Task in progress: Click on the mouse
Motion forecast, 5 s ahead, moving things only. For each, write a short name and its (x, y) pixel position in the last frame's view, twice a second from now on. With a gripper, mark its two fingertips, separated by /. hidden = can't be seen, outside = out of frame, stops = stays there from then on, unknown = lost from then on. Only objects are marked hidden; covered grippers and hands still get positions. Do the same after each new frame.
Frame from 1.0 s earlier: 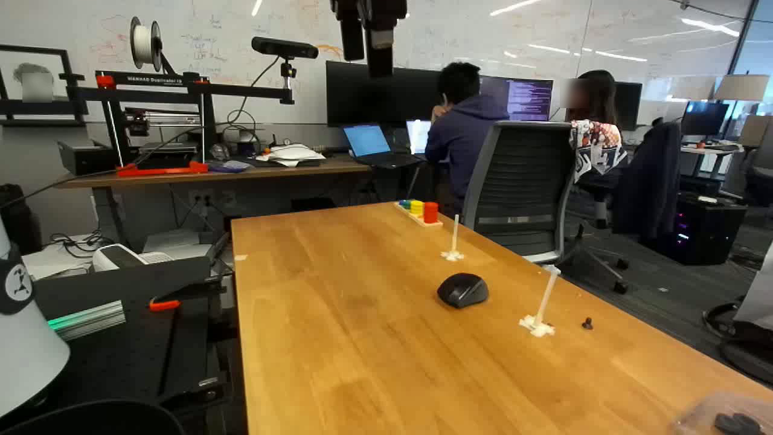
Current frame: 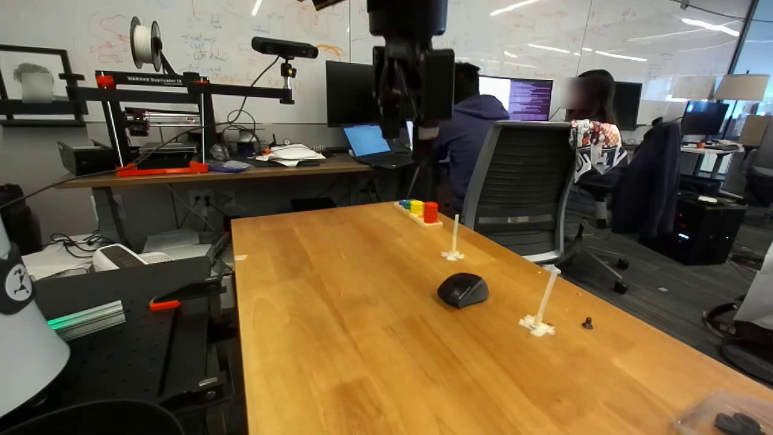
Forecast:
gripper: (421, 160)/(391, 140) (441, 218)/(427, 207) (444, 249)/(444, 249) (453, 279)/(453, 279) (457, 293)/(457, 293) (456, 295)/(455, 295) (457, 295)/(456, 295) (461, 281)/(461, 281) (468, 240)/(468, 240) (469, 195)/(469, 195) (468, 150)/(449, 142)

